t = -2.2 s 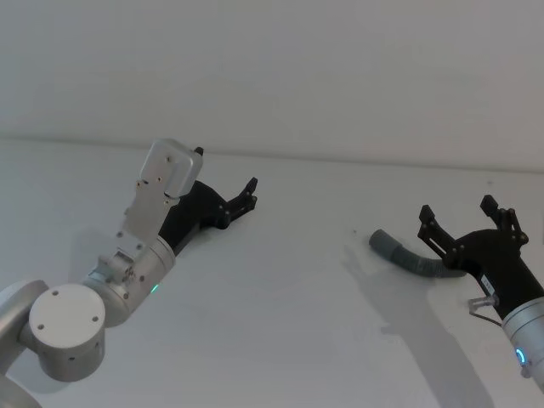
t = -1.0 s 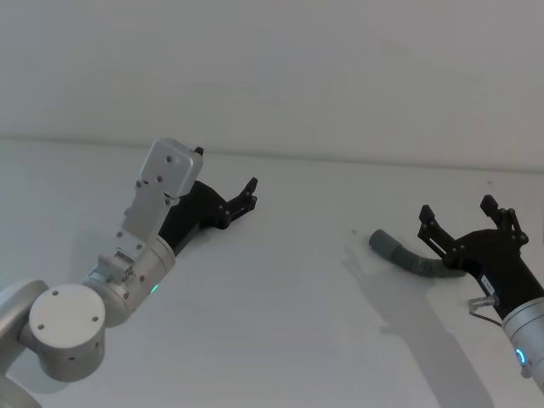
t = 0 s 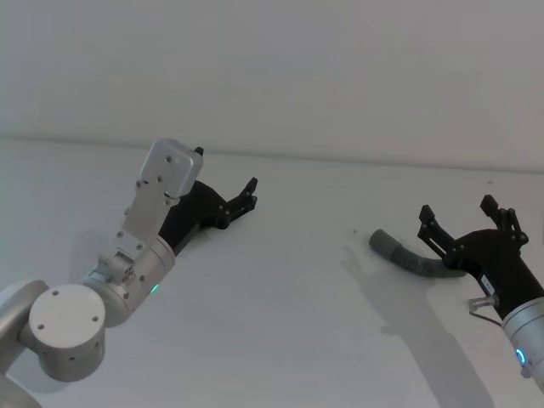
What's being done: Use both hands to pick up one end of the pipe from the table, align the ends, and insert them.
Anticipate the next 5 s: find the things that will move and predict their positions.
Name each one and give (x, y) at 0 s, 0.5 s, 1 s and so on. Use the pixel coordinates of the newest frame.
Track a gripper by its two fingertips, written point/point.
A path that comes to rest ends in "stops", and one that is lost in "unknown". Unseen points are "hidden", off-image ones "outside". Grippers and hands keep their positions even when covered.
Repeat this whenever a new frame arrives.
left gripper: (201, 149)/(255, 179) (205, 149)/(258, 180) (198, 149)/(247, 179) (181, 149)/(229, 177) (182, 160)/(225, 191) (183, 174)/(220, 207) (180, 178)/(216, 211) (180, 181)/(217, 213) (182, 185)/(217, 217) (182, 187)/(215, 219) (190, 188)/(221, 220)
right gripper: (425, 207)/(487, 196) (409, 210)/(469, 193) (384, 210)/(440, 181) (368, 205)/(418, 168) (363, 208)/(406, 168) (371, 214)/(409, 174) (380, 219)/(418, 181) (386, 226)/(423, 188) (387, 238)/(423, 202) (388, 249)/(422, 215) (392, 253)/(425, 220)

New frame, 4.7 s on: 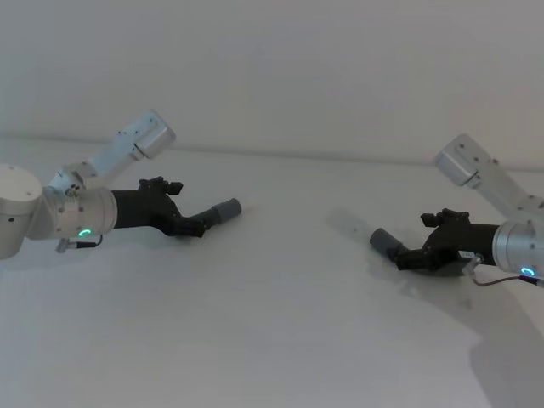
left gripper: (182, 186)/(213, 218) (196, 189)/(225, 222) (201, 197)/(230, 230) (189, 198)/(220, 228) (188, 194)/(217, 224) stops
right gripper: (389, 251)/(422, 218) (394, 255)/(427, 222) (397, 259)/(430, 226) (396, 264)/(430, 233) (396, 268)/(431, 238) (397, 268)/(429, 240) (402, 264)/(423, 243) (405, 261)/(420, 244) (407, 260)/(419, 246) (409, 258)/(417, 247) (399, 263)/(424, 241)

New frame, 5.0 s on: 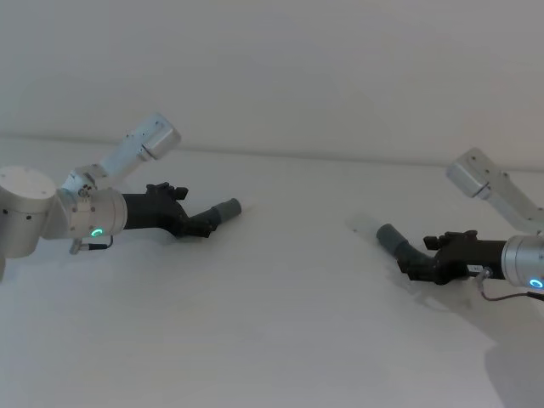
left gripper: (187, 192)/(217, 223) (187, 192)/(217, 223) (187, 192)/(217, 223) (187, 192)/(217, 223) (187, 192)/(217, 223) (188, 192)/(218, 223) (192, 194)/(222, 224) (194, 198)/(224, 228) (195, 204)/(220, 229) (200, 209)/(214, 223) (201, 211)/(212, 221)
right gripper: (399, 263)/(424, 241) (394, 267)/(427, 238) (390, 268)/(423, 238) (393, 264)/(416, 242) (399, 259)/(411, 246) stops

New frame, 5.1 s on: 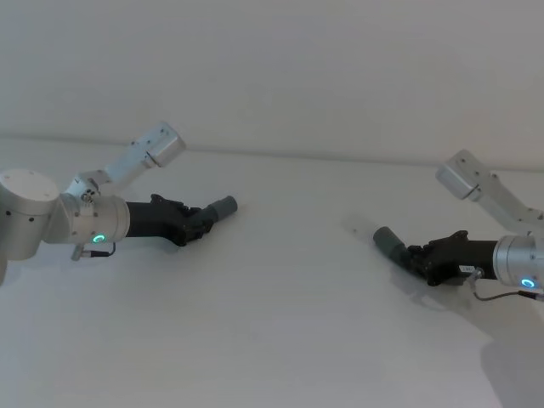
curved gray corrugated hose: (416, 260) (416, 260) (404, 256) (396, 248) (402, 235) (427, 223) (454, 216) (454, 212) (446, 201) (430, 194) (411, 193)
gray hose with white connector: (208, 215) (208, 215) (219, 211) (232, 200) (239, 181) (234, 164) (231, 158) (236, 159) (255, 165) (271, 178) (280, 195)
left gripper: (201, 211)/(212, 221) (201, 211)/(212, 221) (211, 207)/(223, 218) (223, 197)/(235, 209) (227, 180)/(243, 193) (222, 163)/(241, 175) (219, 157)/(238, 169) (223, 158)/(242, 172) (241, 161)/(257, 179) (258, 171)/(268, 194) (270, 185)/(274, 211)
right gripper: (401, 257)/(409, 248) (401, 257)/(409, 248) (391, 251)/(399, 243) (385, 240)/(393, 232) (392, 224)/(403, 218) (420, 211)/(432, 206) (450, 205)/(463, 201) (449, 203)/(463, 199) (439, 197)/(453, 190) (423, 196)/(434, 187) (405, 201)/(414, 190)

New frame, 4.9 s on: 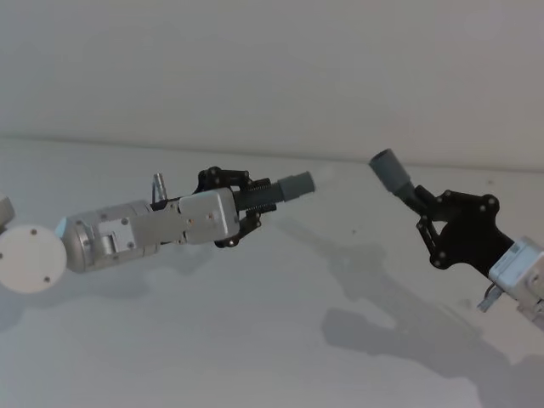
curved gray corrugated hose: (414, 190) (399, 201) (400, 201) (402, 224) (402, 245) (402, 267) (392, 264) (384, 259) (379, 252) (376, 246) (374, 242)
gray hose with white connector: (280, 190) (279, 212) (273, 222) stops
left gripper: (269, 181)/(275, 207) (271, 200)/(270, 227) (267, 207)/(263, 235) (265, 211)/(261, 237) stops
right gripper: (408, 198)/(417, 187) (394, 215)/(401, 201) (394, 216)/(401, 201) (394, 237)/(401, 222) (395, 259)/(401, 244) (396, 281)/(401, 265) (386, 278)/(392, 262) (378, 274)/(383, 257) (373, 267)/(378, 249) (369, 260)/(374, 243) (367, 256)/(372, 239)

